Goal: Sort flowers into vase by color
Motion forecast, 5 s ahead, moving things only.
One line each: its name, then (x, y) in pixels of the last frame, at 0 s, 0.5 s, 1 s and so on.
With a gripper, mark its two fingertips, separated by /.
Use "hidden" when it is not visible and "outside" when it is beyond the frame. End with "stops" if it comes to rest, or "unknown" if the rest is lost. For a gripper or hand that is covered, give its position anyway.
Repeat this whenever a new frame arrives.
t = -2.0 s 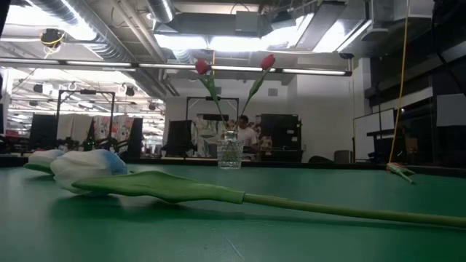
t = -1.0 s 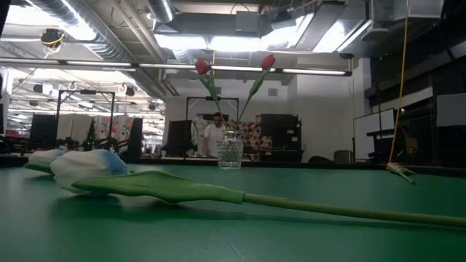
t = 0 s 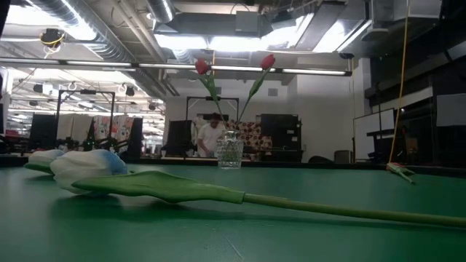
robot's left gripper: outside outside (333, 70)/(352, 55) (344, 113)/(363, 102) (355, 144)/(377, 137) (315, 16)/outside outside outside outside outside outside
robot's right gripper: outside outside outside outside outside outside (404, 35)/(412, 41) (371, 101)/(377, 101) (373, 172)/(406, 174) (380, 177)/(406, 178) (387, 179)/(394, 179)

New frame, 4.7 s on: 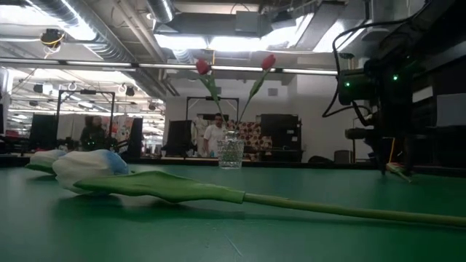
red tulip: (399, 172) (400, 173) (353, 138) (300, 79) hidden hidden hidden hidden hidden hidden (226, 41)
robot's left gripper: outside outside outside outside outside outside outside outside outside outside (228, 24)/(228, 24)
robot's right gripper: (380, 177)/(402, 178) (385, 178)/(387, 178) (333, 143)/(334, 143) (293, 89)/(295, 90) outside outside outside outside outside outside outside

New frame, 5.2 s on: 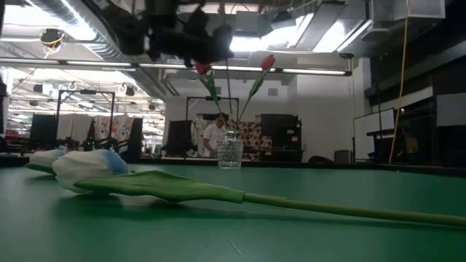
red tulip: (226, 41) (228, 62) (227, 78) (224, 88) stops
white and blue tulip: (95, 170) (95, 170) (95, 170) (95, 170) (95, 170) (95, 170) (95, 170) (95, 170) (95, 170) (100, 170) (125, 173)
robot's left gripper: (232, 53)/(232, 53) (231, 72)/(231, 72) (237, 85)/(237, 85) (230, 100)/(232, 99) (232, 106)/(241, 104) (218, 102)/(228, 101) (194, 64)/(201, 55) outside outside outside outside
robot's right gripper: outside outside outside outside outside outside outside (207, 18)/(217, 44) (151, 72)/(171, 92) (109, 127)/(138, 137) (124, 188)/(151, 186)

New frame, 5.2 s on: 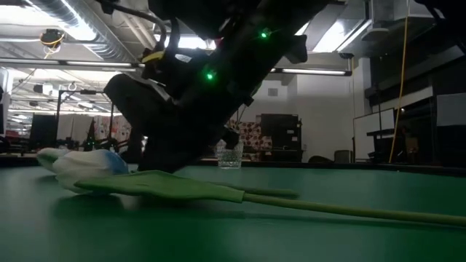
white and blue tulip: (135, 174) (98, 117) (121, 42) hidden hidden hidden hidden hidden hidden hidden hidden
robot's right gripper: (142, 194)/(153, 193) (132, 159)/(133, 159) (145, 48)/(145, 48) outside outside outside outside outside outside outside outside

